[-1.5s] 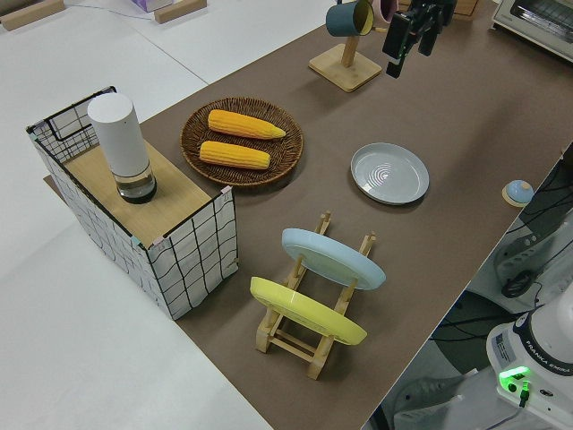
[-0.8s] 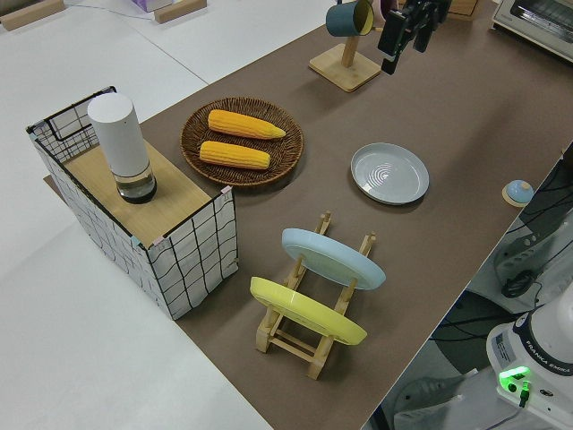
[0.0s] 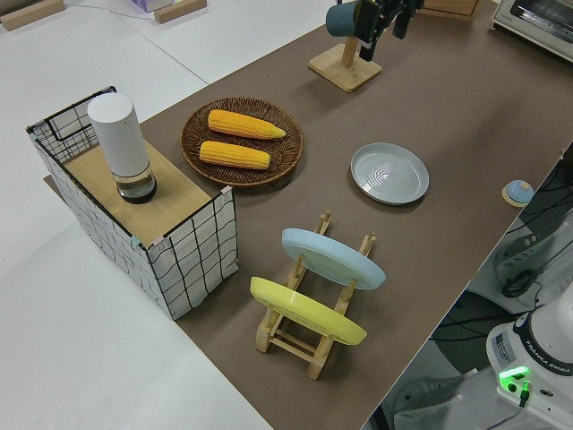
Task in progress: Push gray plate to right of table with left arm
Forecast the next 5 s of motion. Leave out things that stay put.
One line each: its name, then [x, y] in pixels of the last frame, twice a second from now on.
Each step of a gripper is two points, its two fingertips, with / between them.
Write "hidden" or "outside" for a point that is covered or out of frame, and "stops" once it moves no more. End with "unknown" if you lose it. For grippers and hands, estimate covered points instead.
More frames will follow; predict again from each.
gray plate: [389, 174] [389, 174] [389, 174] [389, 174] [389, 174] [389, 174] [391, 173] [392, 172] [404, 158] [416, 143] [430, 128]
black robot gripper: [365, 59]/[398, 37] [362, 86]/[394, 64] [359, 114]/[389, 92] [355, 140]/[384, 119] [354, 162]/[381, 140] [354, 190]/[380, 167] [358, 194]/[375, 180] [363, 197]/[369, 191] [380, 182]/[385, 177] [397, 166]/[401, 162] [415, 149]/[419, 146]

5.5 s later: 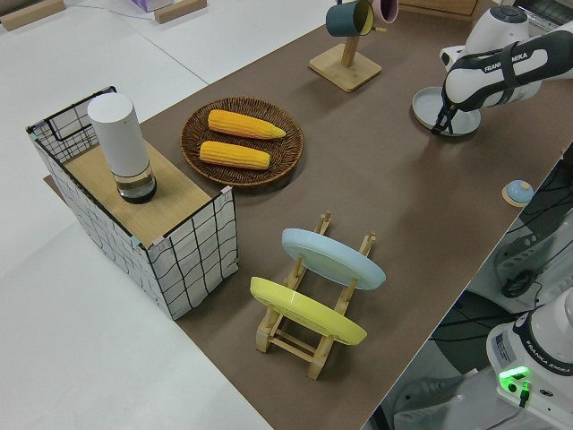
gray plate: [446, 111] [459, 102] [473, 92] [485, 83] stops
black robot gripper: [434, 133]/[438, 130] [449, 123]/[453, 120] [465, 113]/[469, 110] [479, 104]/[484, 100] [475, 109]/[488, 96] [469, 106]/[486, 89] [460, 96]/[478, 78] [451, 86]/[469, 67] [436, 81]/[458, 62] [417, 80]/[445, 61] [397, 79]/[432, 61]

